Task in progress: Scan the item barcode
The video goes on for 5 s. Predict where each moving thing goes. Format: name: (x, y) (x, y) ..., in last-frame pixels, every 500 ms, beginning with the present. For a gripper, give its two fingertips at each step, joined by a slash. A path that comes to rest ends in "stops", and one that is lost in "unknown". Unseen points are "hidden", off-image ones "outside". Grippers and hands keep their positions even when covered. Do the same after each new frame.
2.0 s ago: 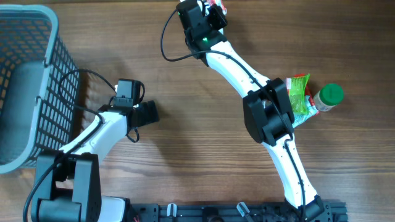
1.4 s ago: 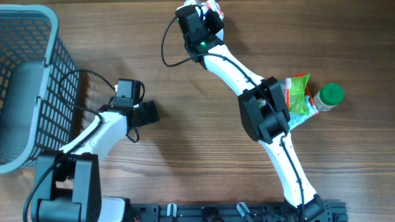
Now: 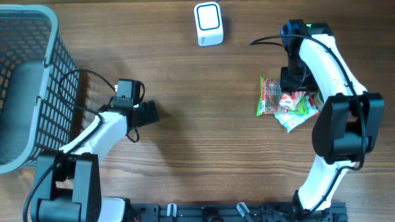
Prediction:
robot's left gripper: (126, 121)/(153, 113) (126, 121)/(153, 113) (126, 121)/(153, 113) (126, 121)/(153, 113) (126, 120)/(152, 113) (100, 91)/(133, 82) (61, 128)/(99, 123) (59, 143)/(94, 130) (57, 117)/(97, 116) (59, 114)/(101, 122) (71, 112)/(110, 119)
robot's right gripper: (292, 94)/(308, 94) (270, 77)/(298, 79) (261, 49)/(289, 52) (260, 27)/(288, 29) stops

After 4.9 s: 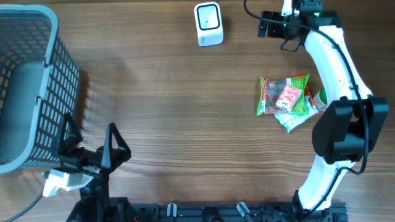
robot's left gripper: (68, 113)/(108, 121) (84, 109)/(119, 112) (104, 120)/(132, 115) stops
robot's right gripper: (260, 26)/(288, 29) (260, 26)/(288, 29) (260, 26)/(288, 29) (260, 26)/(288, 29) (260, 26)/(288, 29) (260, 26)/(288, 29) (261, 24)/(290, 26) outside (355, 62)/outside (354, 157)/outside (326, 138)/(376, 137)

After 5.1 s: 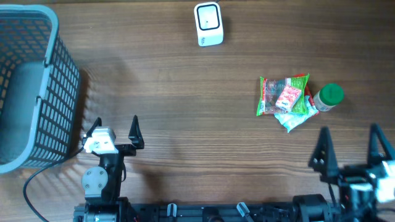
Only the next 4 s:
robot's right gripper: (318, 126)/(366, 122) (290, 111)/(327, 105) (275, 117)/(307, 112) stops

